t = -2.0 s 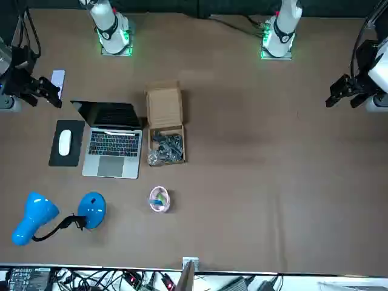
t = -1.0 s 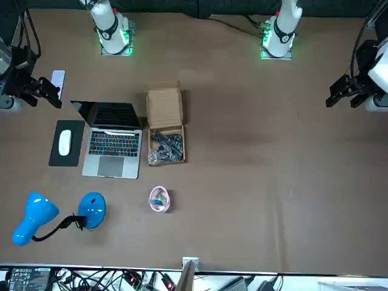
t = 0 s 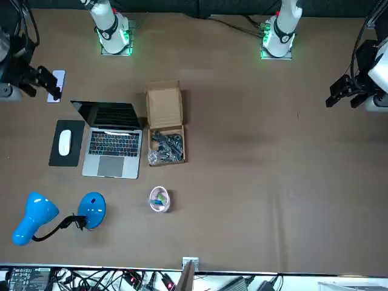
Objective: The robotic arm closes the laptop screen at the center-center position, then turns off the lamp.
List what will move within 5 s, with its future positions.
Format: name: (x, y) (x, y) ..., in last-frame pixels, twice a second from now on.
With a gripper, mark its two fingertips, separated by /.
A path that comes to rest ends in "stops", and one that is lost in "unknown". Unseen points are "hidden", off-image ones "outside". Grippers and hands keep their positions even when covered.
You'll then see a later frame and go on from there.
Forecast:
silver laptop: (110, 139) (110, 139) (110, 139) (110, 139) (110, 139) (110, 139) (110, 139) (110, 139) (110, 139) (109, 142) (110, 149)
left gripper: (59, 98)/(33, 96) (64, 71)/(39, 70) (77, 59)/(55, 57) (82, 59)/(67, 58) (83, 63)/(77, 62) (90, 74)/(85, 74) (97, 85)/(93, 85) (102, 95)/(99, 95) (103, 102)/(100, 102) (103, 109)/(100, 109) (102, 122)/(99, 122)

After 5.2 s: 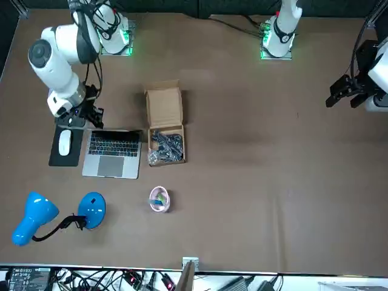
left gripper: (102, 128)/(99, 128) (104, 139)/(101, 139) (107, 150)/(103, 151) (109, 159)/(106, 159) (109, 164)/(105, 164) (105, 167)/(102, 167) (102, 168)/(99, 168) (98, 172)/(95, 172) (100, 174)/(97, 174) (104, 175)/(102, 174) (102, 181)/(99, 179)

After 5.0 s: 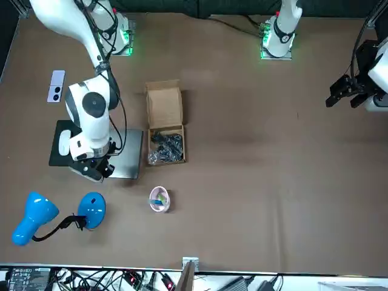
left gripper: (102, 181)/(99, 179) (99, 188)/(96, 186) (96, 194)/(93, 193) (94, 202)/(92, 201) stops

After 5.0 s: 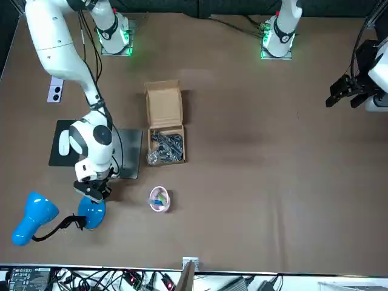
left gripper: (94, 203)/(92, 202) (94, 203)/(92, 202) (94, 203)/(92, 202) (94, 203)/(92, 203) (94, 204)/(92, 203) (94, 205)/(92, 204) (94, 207)/(92, 206) (94, 210)/(91, 209) (93, 213)/(90, 212) (90, 214)/(87, 213) (96, 203)/(93, 201)

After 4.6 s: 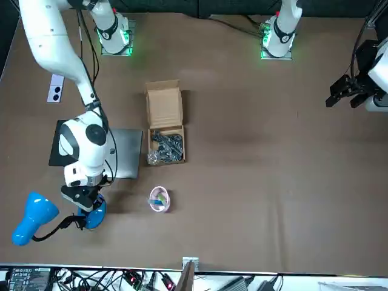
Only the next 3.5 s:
left gripper: (89, 214)/(86, 213) (98, 201)/(95, 199) (103, 183)/(100, 180) (104, 154)/(94, 151) (96, 129)/(79, 125) (83, 108)/(62, 104) (62, 93)/(37, 91) (58, 98)/(33, 96)

